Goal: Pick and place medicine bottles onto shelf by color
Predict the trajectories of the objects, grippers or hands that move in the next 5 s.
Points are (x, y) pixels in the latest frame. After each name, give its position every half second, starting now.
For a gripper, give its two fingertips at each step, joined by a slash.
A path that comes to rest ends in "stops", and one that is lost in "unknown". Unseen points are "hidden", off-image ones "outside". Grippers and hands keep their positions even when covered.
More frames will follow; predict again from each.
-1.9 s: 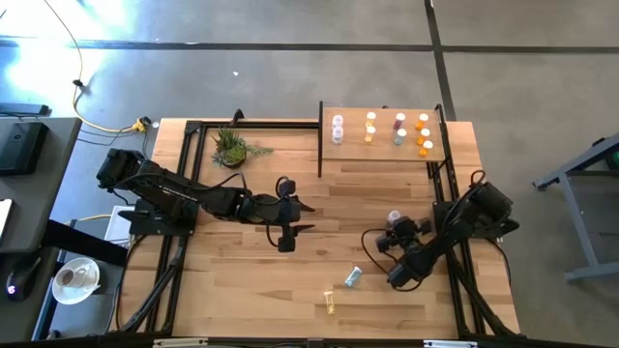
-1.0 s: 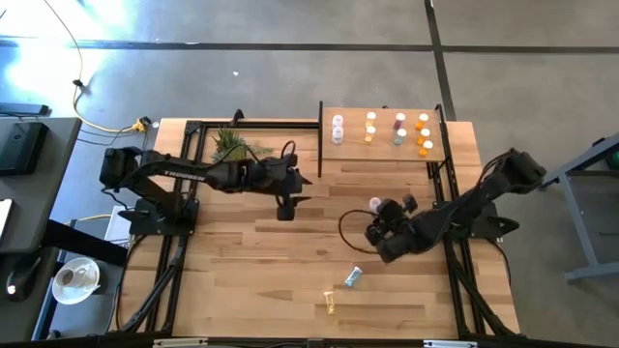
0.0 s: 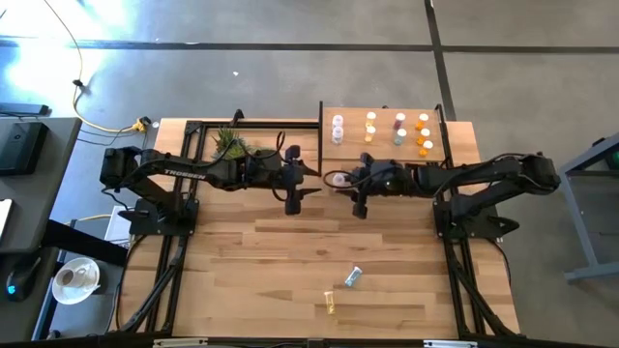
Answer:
white medicine bottle: (339, 183) (334, 186) (329, 189) (328, 190) (328, 190) (327, 189) (326, 187) (328, 179) (335, 161) (338, 154) (338, 149)
robot's left gripper: (322, 175)/(322, 189) (322, 175)/(323, 192) (324, 180)/(325, 198) (325, 179)/(327, 196) (327, 182)/(328, 193) (327, 185)/(327, 194) (327, 181)/(328, 190) (328, 172)/(330, 180) (334, 153)/(338, 160) (338, 147)/(342, 155) (337, 141)/(341, 148)
robot's right gripper: (336, 191)/(338, 183) (333, 193)/(334, 185) (325, 200)/(326, 193) (322, 200)/(322, 192) (322, 200)/(322, 192) (322, 197)/(323, 189) (326, 196)/(328, 182) (343, 175)/(349, 161) (358, 160)/(366, 146) stops

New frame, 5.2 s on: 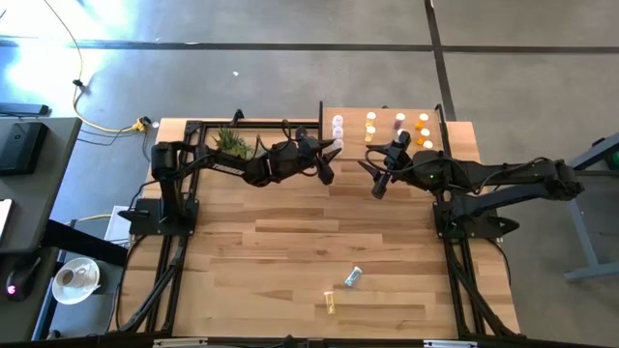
robot's left gripper: (337, 141)/(341, 148) (335, 140)/(341, 147) (336, 140)/(341, 148) (334, 138)/(342, 150) (332, 134)/(340, 147) (321, 129)/(328, 144) (304, 143)/(310, 158) (294, 171)/(299, 185) (294, 197)/(297, 212) (288, 204)/(291, 220) (288, 206)/(291, 222)
robot's right gripper: (358, 161)/(366, 147) (359, 161)/(366, 147) (359, 162)/(366, 147) (359, 162)/(366, 147) (359, 163)/(366, 148) (360, 164)/(367, 150) (361, 167)/(368, 153) (357, 186)/(362, 172) (353, 219)/(355, 204) (351, 251)/(349, 236) (348, 249)/(351, 235)

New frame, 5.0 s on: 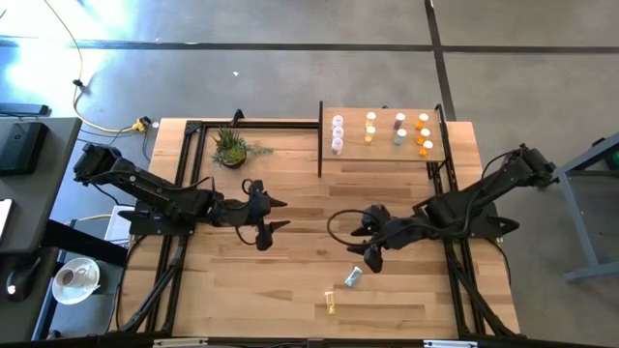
blue medicine bottle: (353, 276) (353, 276) (353, 276) hidden hidden hidden hidden hidden (301, 248) (296, 236) (292, 224)
robot's left gripper: (288, 206)/(291, 222) (288, 206)/(291, 222) (288, 206)/(291, 222) (288, 206)/(290, 222) (288, 206)/(290, 222) (289, 206)/(290, 223) (289, 206)/(290, 223) (291, 226)/(287, 242) (293, 233)/(288, 250) (299, 224)/(294, 242) (301, 213)/(298, 231)
robot's right gripper: (348, 249)/(351, 235) (350, 264)/(360, 259) (346, 278)/(358, 276) (346, 282)/(359, 282) (347, 281)/(360, 282) (352, 281)/(364, 282) (355, 280)/(360, 280) (333, 271)/(337, 269) (310, 261)/(313, 256) (297, 238)/(300, 232) (293, 228)/(296, 222)

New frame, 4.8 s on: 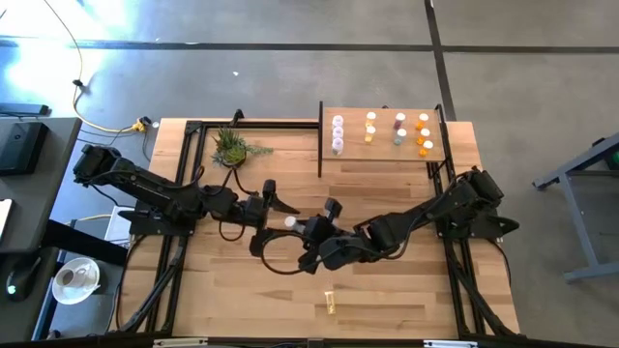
blue medicine bottle: (292, 225) (291, 223) (291, 221) (292, 214) (292, 201) (291, 201) hidden hidden hidden hidden hidden
robot's left gripper: (301, 214)/(297, 232) (300, 215)/(298, 228) (300, 217)/(299, 224) (301, 209)/(300, 217) (297, 195)/(297, 202) (296, 197)/(296, 204) (304, 196)/(304, 203) (306, 194)/(306, 201) stops
robot's right gripper: (293, 230)/(296, 224) (293, 227)/(296, 221) (293, 226)/(296, 220) (297, 226)/(303, 214) (305, 213)/(311, 201) (295, 203)/(298, 190) (294, 201)/(297, 188) (299, 202)/(302, 190) (299, 200)/(302, 190) stops

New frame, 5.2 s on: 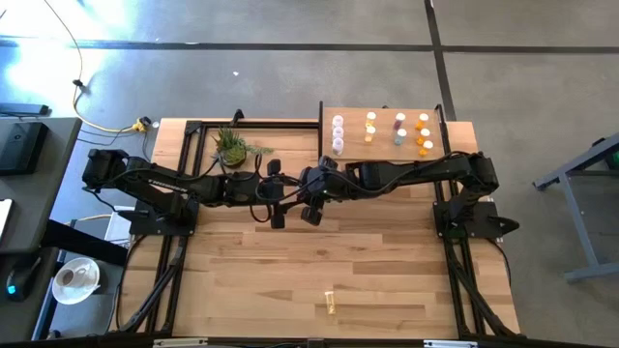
robot's right gripper: (299, 195)/(302, 189) (304, 190)/(306, 184) (317, 177)/(320, 171) (353, 156)/(357, 150) (384, 159)/(389, 155) (404, 151)/(410, 149) (397, 147)/(402, 146) stops

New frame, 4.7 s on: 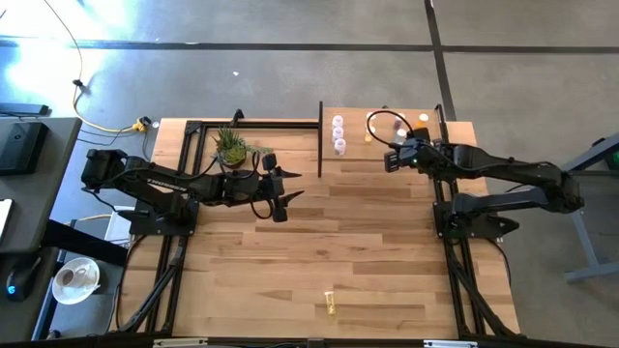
robot's left gripper: (302, 176)/(305, 190) (302, 176)/(305, 190) (302, 176)/(305, 190) (302, 176)/(305, 190) (302, 176)/(305, 190) (300, 181)/(302, 195) (292, 187)/(293, 201) (272, 187)/(272, 201) (270, 202)/(270, 216) stops
robot's right gripper: (396, 148)/(402, 147) (398, 149)/(405, 147) (397, 150)/(406, 148) (397, 148)/(407, 146) (400, 144)/(410, 142) (377, 161)/(385, 158) (347, 192)/(352, 186) (338, 210)/(342, 203) (331, 232)/(338, 225) (331, 266)/(339, 260) (331, 280)/(341, 275)

